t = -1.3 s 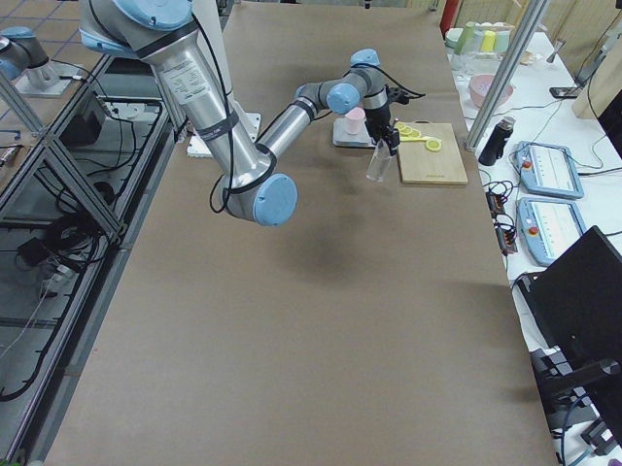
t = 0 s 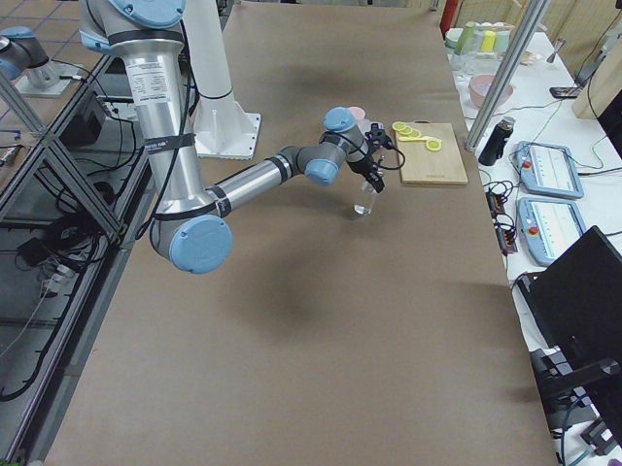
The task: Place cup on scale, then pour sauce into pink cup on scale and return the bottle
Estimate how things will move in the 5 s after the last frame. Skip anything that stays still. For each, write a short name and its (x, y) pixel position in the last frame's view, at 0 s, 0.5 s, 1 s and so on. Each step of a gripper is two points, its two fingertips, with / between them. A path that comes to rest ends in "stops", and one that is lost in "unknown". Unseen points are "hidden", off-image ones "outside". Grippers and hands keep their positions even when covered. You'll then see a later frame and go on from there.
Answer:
clear glass sauce bottle: (367, 193) (370, 195) (372, 197) (374, 199) (375, 201) stops
robot's right gripper: (369, 180)/(380, 191) (374, 188)/(384, 199) (375, 190)/(385, 201) (375, 189)/(386, 200) (376, 188)/(387, 200) (374, 184)/(388, 201) (373, 189)/(388, 206) (371, 198)/(386, 216) (369, 200)/(383, 218) (367, 196)/(381, 215) (358, 199)/(372, 218)

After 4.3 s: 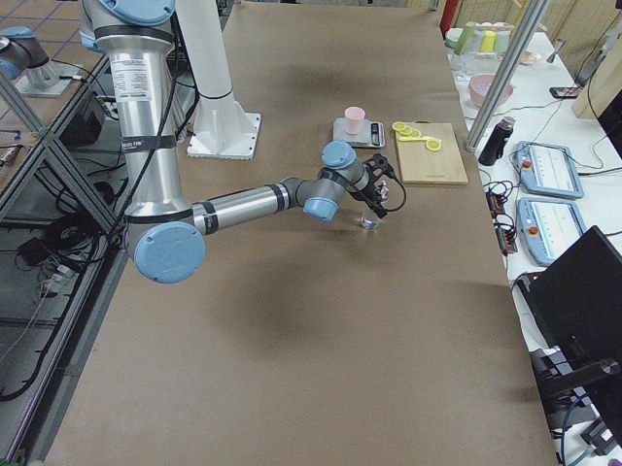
robot's left gripper: outside/(370, 4) outside/(370, 4) outside/(370, 4) outside/(369, 4) outside/(370, 1) outside outside outside outside stops
robot's right gripper: (368, 197)/(383, 216) (362, 198)/(376, 217) (350, 203)/(363, 223) (339, 217)/(351, 239) (359, 248)/(371, 274) (391, 257)/(405, 285) (405, 260)/(420, 290) (393, 280)/(407, 312) (372, 300)/(384, 332) (367, 305)/(378, 338) (371, 303)/(384, 336)

